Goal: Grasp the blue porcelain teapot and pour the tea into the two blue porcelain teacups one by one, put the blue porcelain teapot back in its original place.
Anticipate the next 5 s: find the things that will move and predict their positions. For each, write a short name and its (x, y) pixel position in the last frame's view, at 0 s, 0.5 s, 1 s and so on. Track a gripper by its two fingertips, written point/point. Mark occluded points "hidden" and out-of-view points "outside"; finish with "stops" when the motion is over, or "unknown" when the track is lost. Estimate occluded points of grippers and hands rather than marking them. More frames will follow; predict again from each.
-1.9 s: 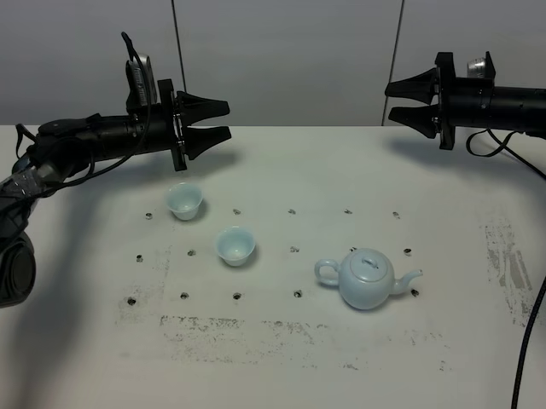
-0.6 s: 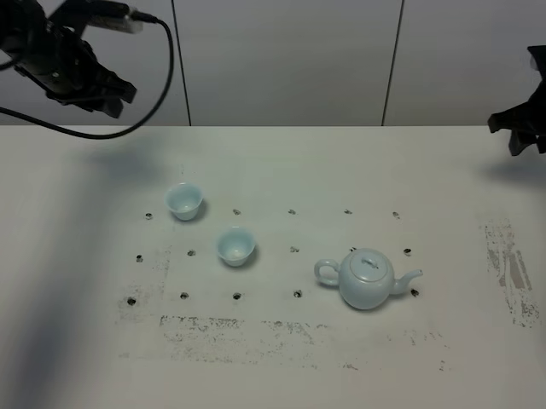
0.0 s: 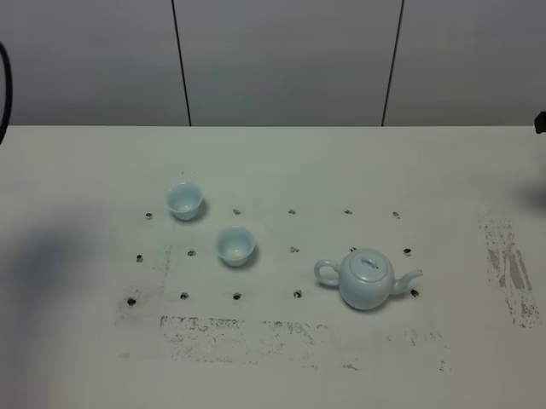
right gripper: outside (544, 152)/(537, 154) (519, 132)/(494, 131) (474, 138)/(449, 136) (433, 147)/(409, 145) (396, 160)/(374, 158) (360, 173)/(339, 171) (330, 189)/(311, 187) (325, 222)/(307, 221) (326, 244)/(310, 243) (326, 259)/(312, 262)

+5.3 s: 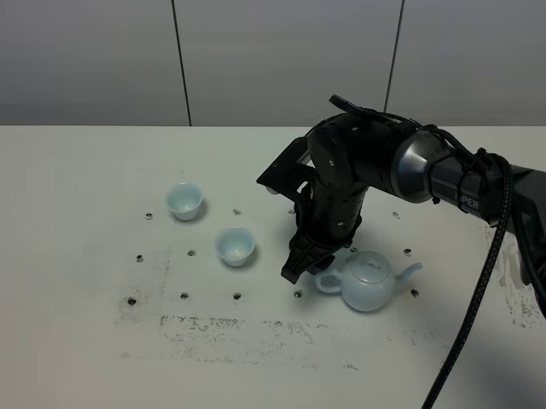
right gripper: (326, 268)/(313, 273) (321, 286)/(306, 297) (321, 296)/(305, 311) (302, 292)/(286, 297) (300, 305)/(286, 300) (326, 330)/(313, 329) (345, 337)/(333, 340) (341, 335)/(325, 335) (335, 351)/(319, 350) (361, 360)/(348, 358) (384, 356)/(374, 358)

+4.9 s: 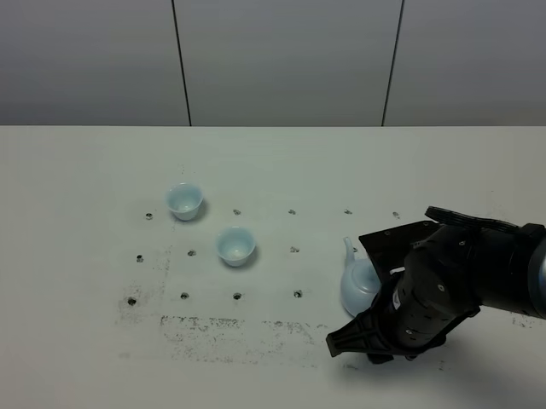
blue porcelain teapot: (368, 289) (368, 289) (368, 289) (368, 289) (370, 286) (370, 281) (351, 245) (325, 191) (296, 174) (267, 161) (238, 149)
right gripper: (384, 360)/(375, 362) (386, 336)/(373, 338) (400, 319)/(387, 322) (394, 324)/(380, 327) (393, 325)/(383, 329) (392, 320)/(385, 323) (377, 278)/(371, 281) (355, 215)/(351, 219) (326, 190)/(323, 195) (297, 170)/(295, 175) (268, 151)/(266, 156)

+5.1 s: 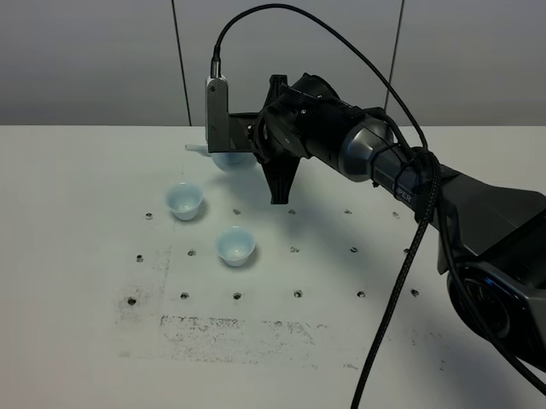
blue porcelain teapot: (234, 147) (232, 157) (231, 165) (231, 164) (231, 162) (230, 158) (229, 155) stops
right gripper: (263, 147)/(262, 153) (260, 154)/(260, 160) (257, 157)/(259, 163) (256, 152)/(259, 158) (255, 148)/(258, 153) (252, 143)/(256, 149) (250, 140)/(254, 145) stops

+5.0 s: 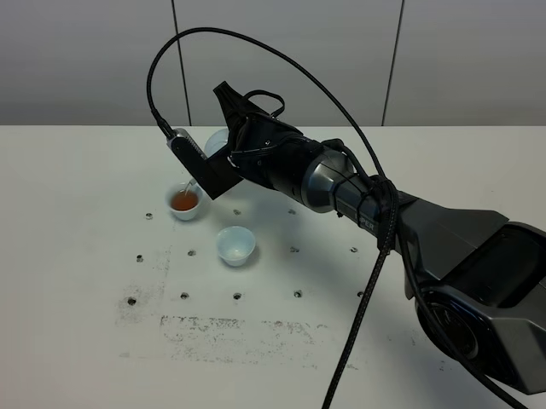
blue porcelain teapot: (228, 154) (224, 161) (223, 156) (226, 158) (224, 171) (195, 186) (175, 198) (162, 211) (166, 222) (168, 232) (168, 232)
right gripper: (249, 139)/(253, 144) (248, 148)/(252, 153) (251, 150)/(253, 156) (259, 157)/(259, 163) (258, 171)/(256, 177) (229, 189)/(227, 195) (206, 213)/(203, 218) (191, 237)/(185, 242) (193, 248)/(188, 253) (195, 258)/(190, 263) (195, 258)/(189, 262)

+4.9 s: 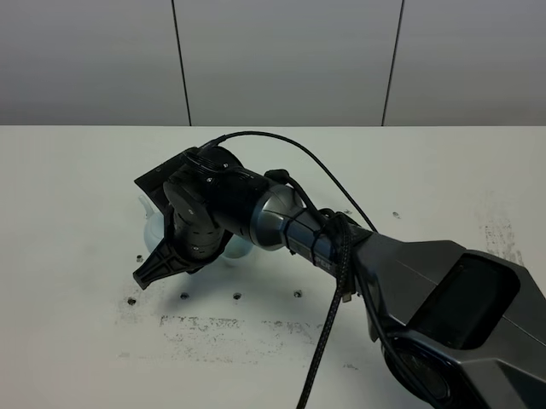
blue porcelain teapot: (168, 237) (167, 205) (212, 168) (257, 201) (277, 204) (276, 203) (276, 201) (275, 198) (274, 194) (272, 191) (269, 190)
right gripper: (195, 263)/(189, 268) (196, 231)/(191, 235) (243, 194)/(238, 199) (293, 202)/(291, 208) (311, 194)/(311, 200) (307, 188)/(310, 194) (304, 182)/(307, 188) (300, 177)/(305, 181) (297, 171)/(301, 176) (293, 168)/(298, 172) (289, 166)/(294, 170)

